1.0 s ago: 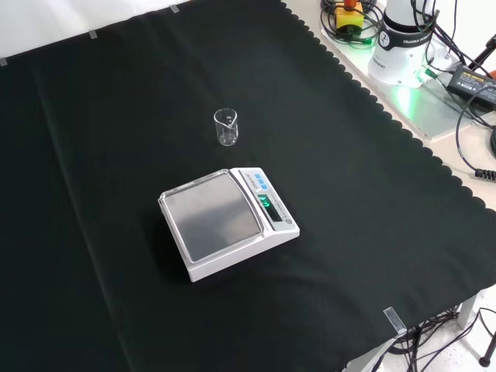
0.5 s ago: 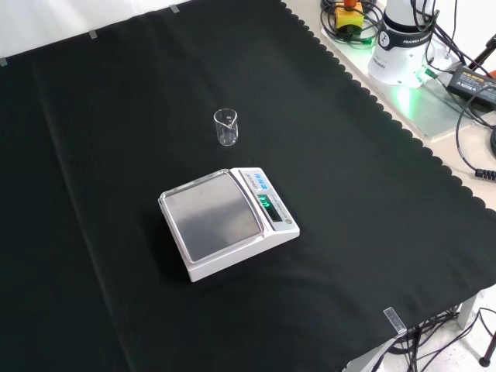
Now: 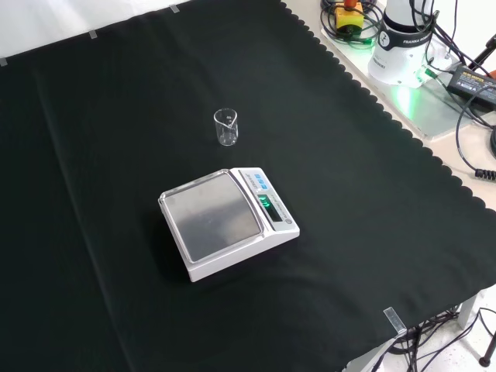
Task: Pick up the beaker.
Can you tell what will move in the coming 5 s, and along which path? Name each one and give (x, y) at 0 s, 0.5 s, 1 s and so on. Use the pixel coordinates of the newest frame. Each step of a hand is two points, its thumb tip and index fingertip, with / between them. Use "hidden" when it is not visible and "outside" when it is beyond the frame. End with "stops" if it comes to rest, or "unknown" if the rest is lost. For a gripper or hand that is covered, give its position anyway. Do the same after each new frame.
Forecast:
white five-fingered robot hand: outside outside outside (234, 46)/(177, 23) (238, 72)/(182, 55) (239, 88)/(186, 72) (241, 96)/(190, 78) (247, 110)/(198, 94) (250, 122)/(201, 110) (250, 131)/(201, 121) (247, 124)/(201, 113)

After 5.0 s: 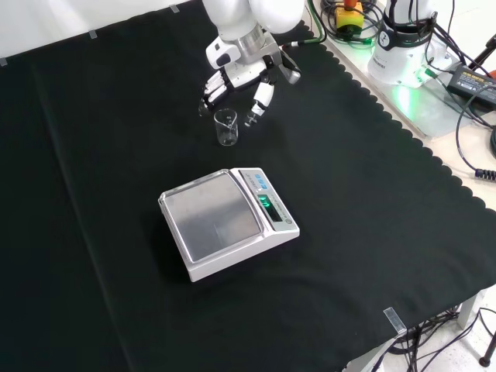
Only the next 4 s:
clear glass beaker: (226, 127) (226, 127) (227, 127) (231, 126) (235, 122) (233, 110) (229, 77) (230, 31) (233, 20)
white five-fingered robot hand: (247, 124)/(201, 113) (246, 128)/(201, 119) (245, 131)/(203, 122) (246, 131)/(211, 122) (246, 127)/(217, 118) (244, 116)/(215, 105) (241, 83)/(212, 71) (244, 36)/(211, 22) (248, 25)/(214, 11)

